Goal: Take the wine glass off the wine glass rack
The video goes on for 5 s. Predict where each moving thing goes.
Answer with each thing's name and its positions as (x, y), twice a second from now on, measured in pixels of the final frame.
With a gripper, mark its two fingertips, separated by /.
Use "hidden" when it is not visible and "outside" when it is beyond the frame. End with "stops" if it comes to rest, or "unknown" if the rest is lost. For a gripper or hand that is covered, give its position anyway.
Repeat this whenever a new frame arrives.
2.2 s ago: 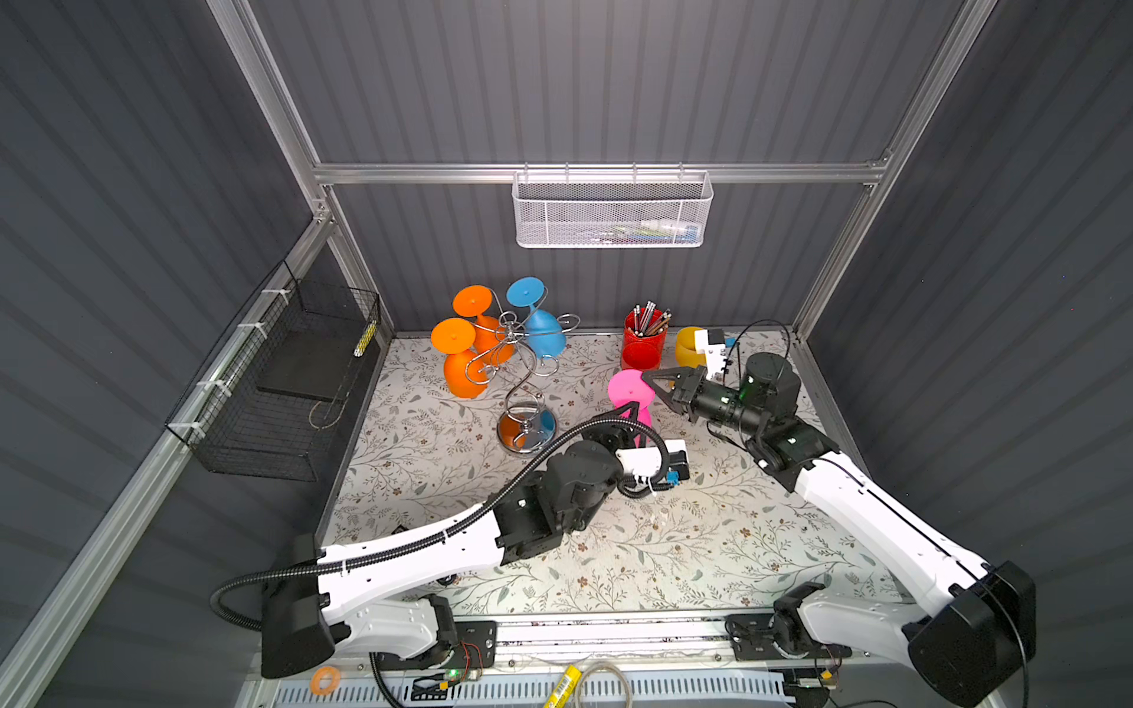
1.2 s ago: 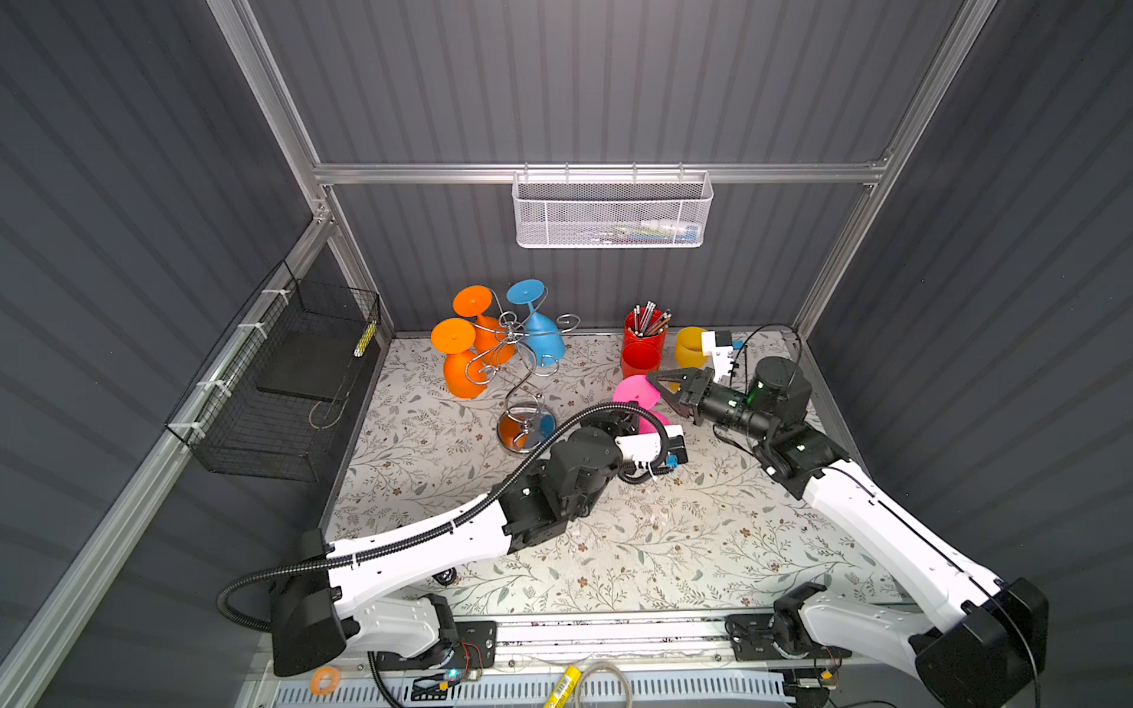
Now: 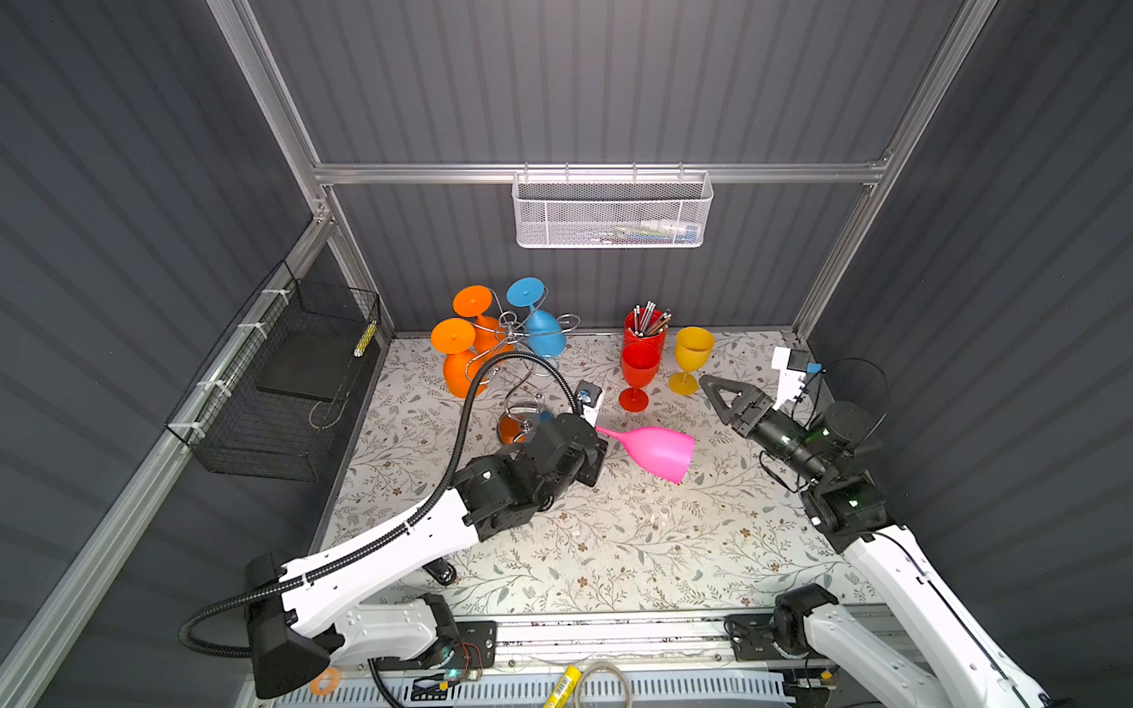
pink wine glass: (650, 450) (637, 425) (630, 414) (629, 416) (630, 414) (638, 408) (656, 404) (667, 402) (676, 399) (683, 395) (690, 391)
robot's left gripper: (591, 429)/(592, 429) (575, 424)/(577, 425) (570, 421)/(572, 421) (569, 424)/(570, 424) (563, 423)/(571, 423) (542, 420)/(584, 421) (535, 420)/(587, 426) (534, 384)/(589, 403) (534, 394)/(582, 431) (533, 404)/(577, 446) (533, 403)/(578, 445)
robot's right gripper: (702, 378)/(711, 384) (696, 386)/(707, 388) (665, 408)/(676, 405) (639, 414)/(648, 410) (636, 408)/(637, 407) (638, 403)/(639, 403) (655, 399)/(657, 399) (664, 401)/(666, 400) (664, 398)/(666, 398) (671, 391)/(673, 390) (680, 388)/(682, 388)

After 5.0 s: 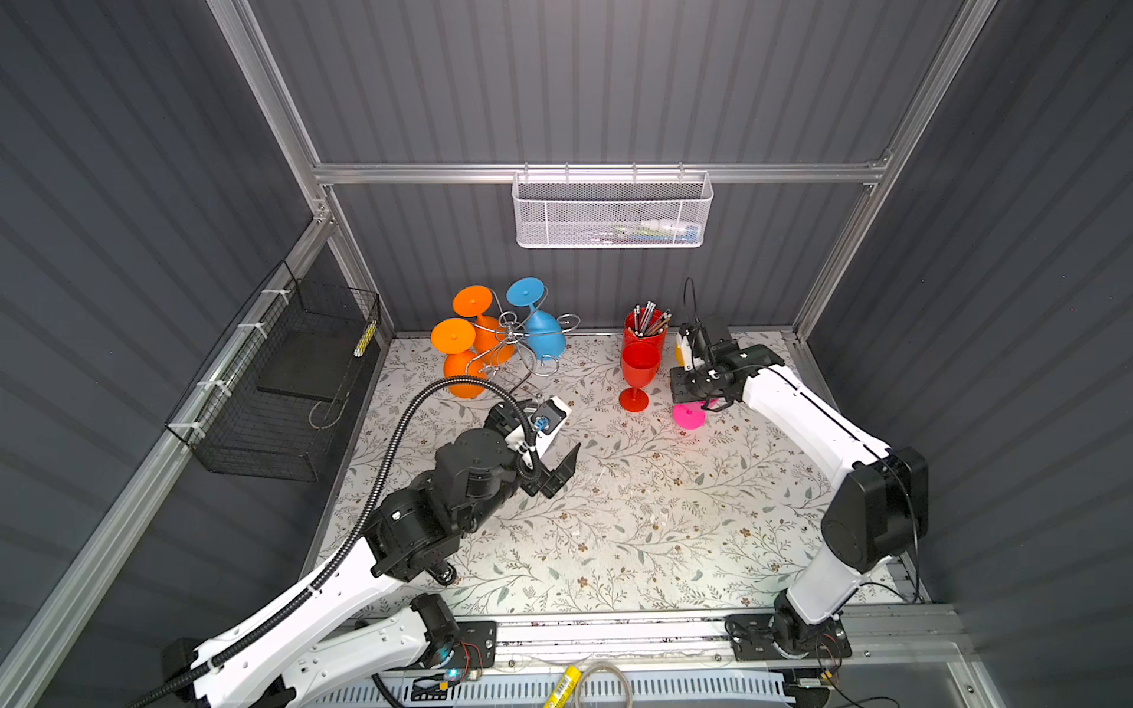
robot's left gripper: (533, 403)/(578, 445) (530, 402)/(575, 444) (529, 402)/(574, 443) (528, 402)/(574, 443) (528, 402)/(574, 443) (527, 401)/(573, 440) (530, 368)/(585, 400) (483, 330)/(550, 339) (440, 338)/(503, 332) (420, 359)/(469, 339) (427, 362)/(455, 337)
robot's right gripper: (680, 388)/(682, 388) (675, 385)/(677, 385) (674, 387)/(677, 386) (672, 386)/(682, 386) (670, 371)/(695, 370) (666, 369)/(703, 368) (657, 353)/(697, 349) (643, 366)/(679, 353) (609, 386)/(639, 362) (588, 419)/(617, 381) (584, 422)/(615, 381)

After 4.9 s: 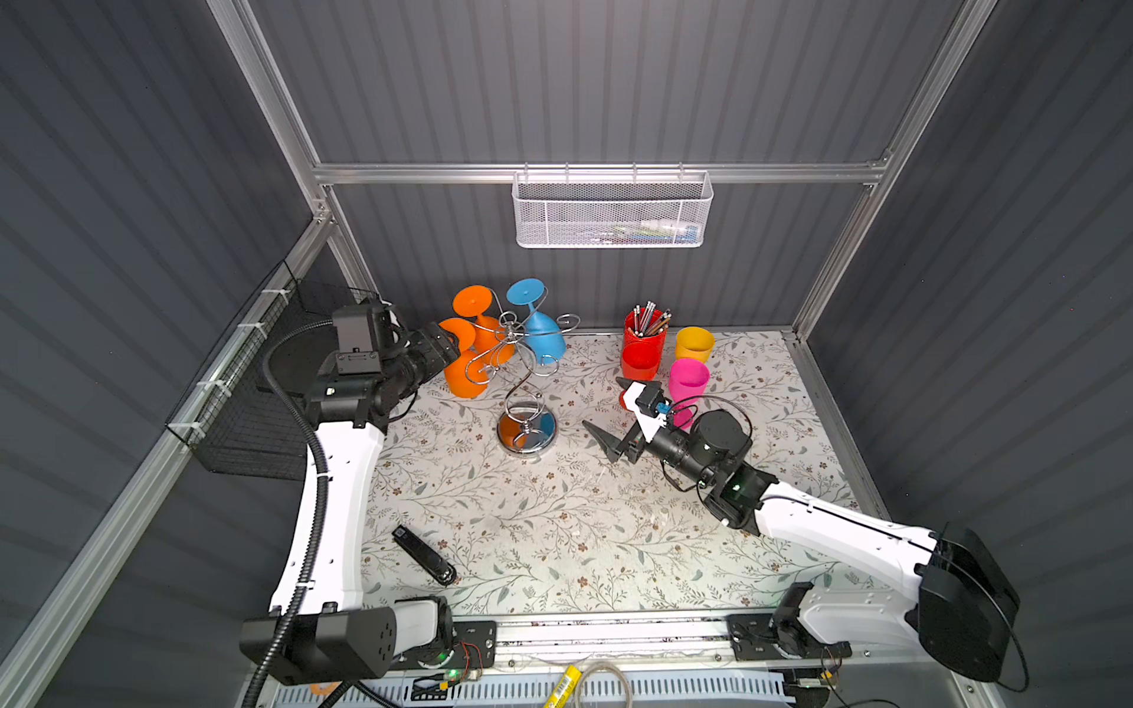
orange wine glass: (460, 359) (460, 359) (456, 359) (449, 355) (440, 351) (441, 346) (454, 347) (454, 354) (450, 363) (441, 373) (432, 378)
robot's left gripper: (425, 363)/(456, 338) (438, 353)/(452, 333) (445, 341)/(449, 336) (445, 335)/(446, 334) (440, 333)/(440, 332) (439, 327)/(439, 326) (458, 328)/(458, 327) (457, 335)/(458, 334) (452, 352)/(452, 351) (443, 360)/(444, 359) (440, 361)/(441, 361)

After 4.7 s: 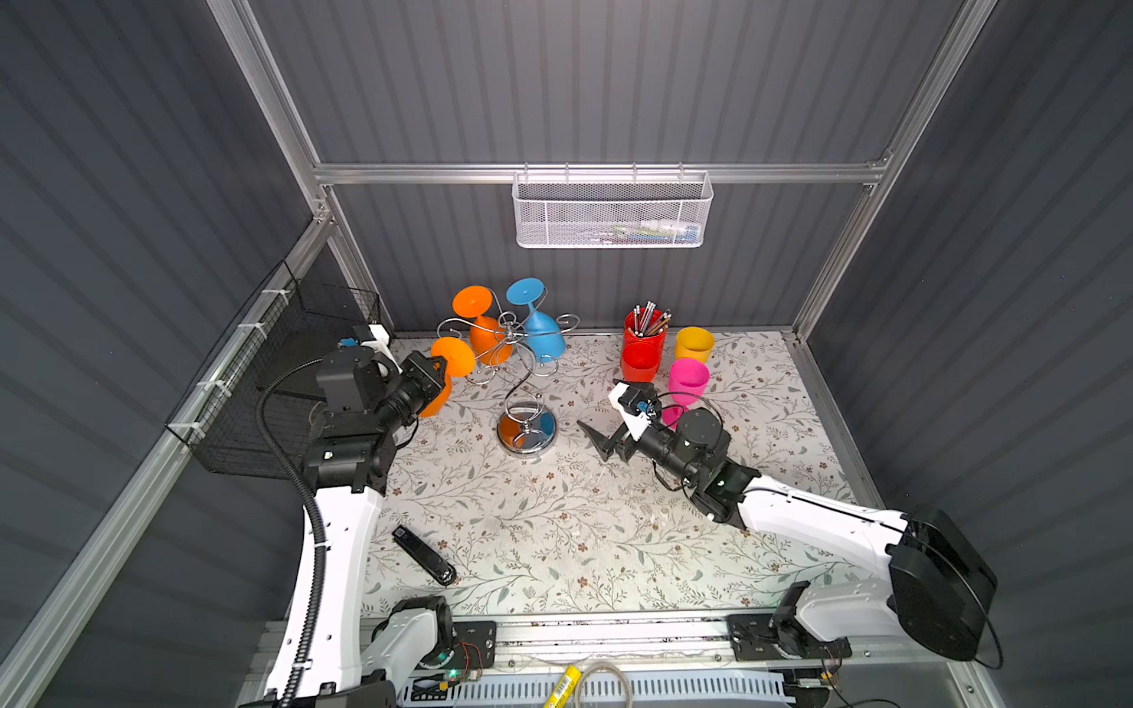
orange wine glass: (437, 377) (428, 374) (427, 337) (437, 295) (480, 272) (568, 260) (616, 298) (653, 334) (646, 353) (639, 367) (642, 378)
robot's left gripper: (442, 361)/(443, 360) (439, 359)/(440, 359) (439, 322)/(440, 321) (445, 292)/(447, 292) (491, 275)/(492, 275) (581, 283)/(583, 284) (663, 357)/(664, 359) (673, 401)/(674, 403) (663, 419)/(664, 421) (656, 429)/(657, 430) (659, 440)/(660, 441)
robot's right gripper: (578, 422)/(612, 382) (576, 420)/(609, 380) (574, 414)/(608, 376) (574, 416)/(608, 378) (575, 412)/(609, 374) (608, 388)/(644, 359) (665, 367)/(700, 355) (705, 374)/(737, 378) (707, 380)/(728, 396) (700, 384)/(710, 402) (691, 398)/(696, 415)

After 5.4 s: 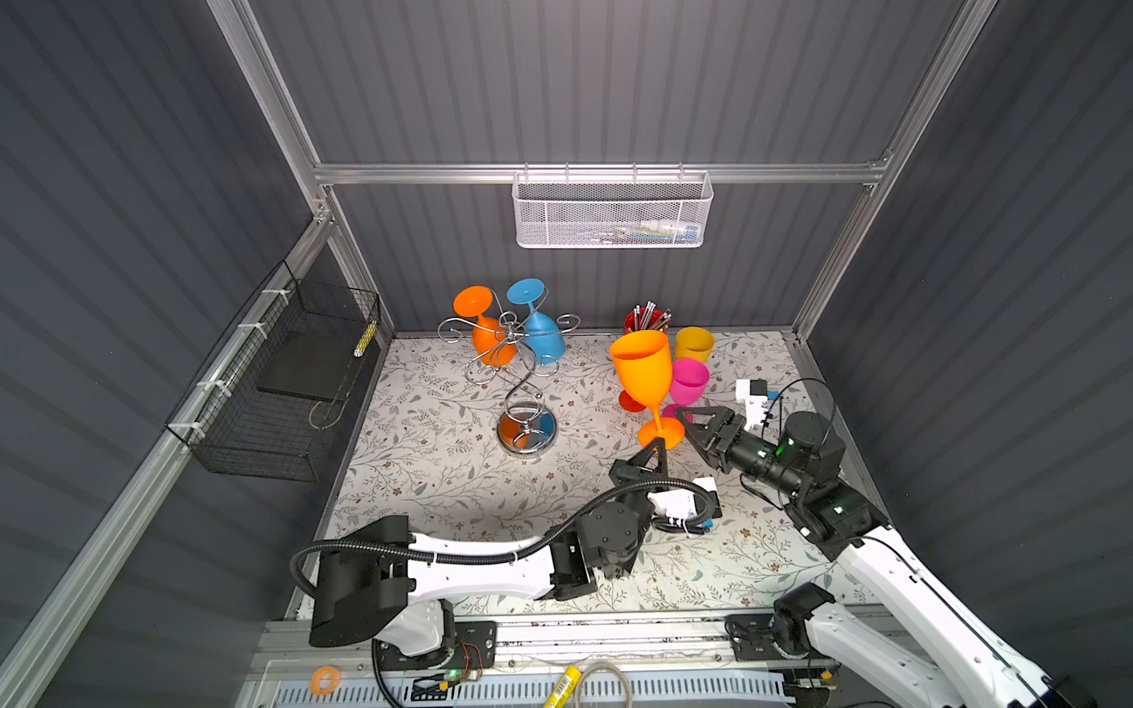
orange wine glass: (648, 382) (640, 394) (632, 405) (636, 404) (639, 401) (643, 396) (639, 405) stops
robot's left gripper: (662, 441)/(662, 442) (660, 442)/(661, 443) (660, 443)/(662, 450) (657, 435)/(663, 452) (650, 424)/(662, 450) (642, 412)/(667, 445) (625, 386)/(667, 425) (599, 360)/(642, 387) (603, 364)/(637, 375) stops

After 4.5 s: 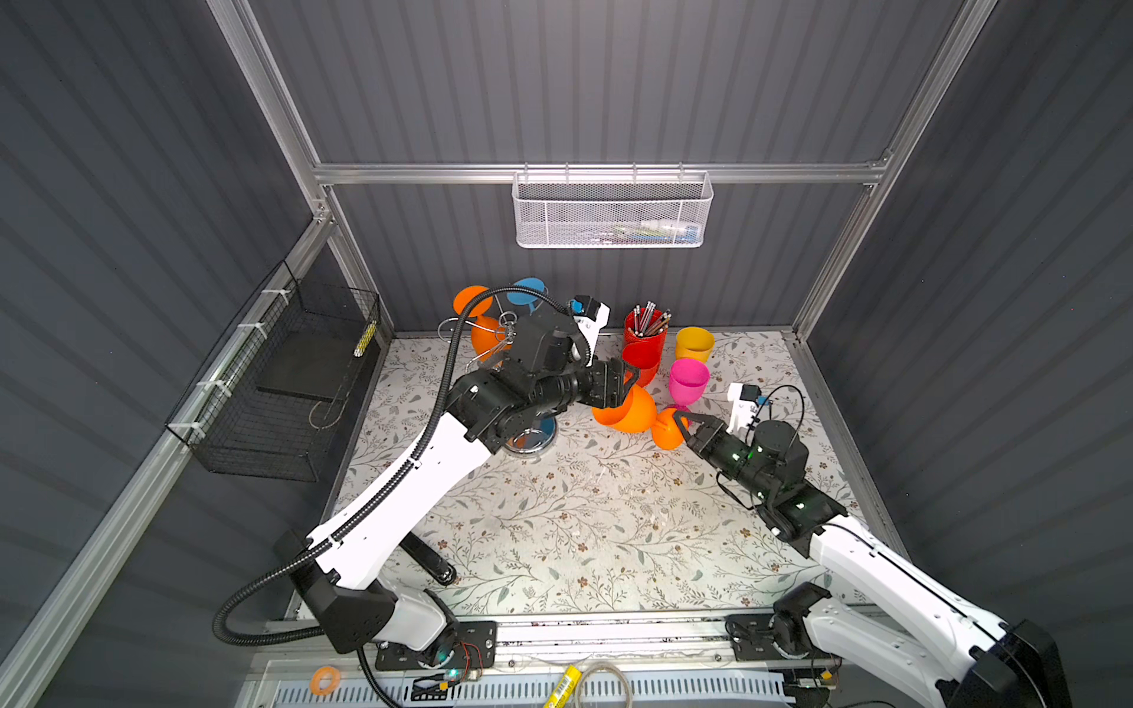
orange wine glass: (635, 411) (635, 411) (635, 409) (638, 405) (637, 400) (634, 396) (628, 396) (622, 395) (619, 407) (619, 423) (620, 435)
robot's left gripper: (604, 366)/(636, 373) (606, 368)/(637, 373) (606, 371)/(637, 376) (604, 374)/(634, 379) (614, 380)/(640, 384) (626, 383)/(638, 385) (631, 385)/(633, 385) (624, 387)/(625, 388) (624, 404)/(625, 405) (634, 429)/(636, 429) (639, 441)/(640, 441)
robot's right gripper: (675, 414)/(676, 414) (674, 413)/(675, 414) (675, 413)/(676, 413) (675, 408)/(676, 409) (673, 400)/(674, 401) (673, 400)/(674, 401) (673, 400)/(675, 401) (679, 395)/(688, 400) (689, 393)/(711, 402) (694, 392)/(730, 402) (695, 383)/(733, 392)

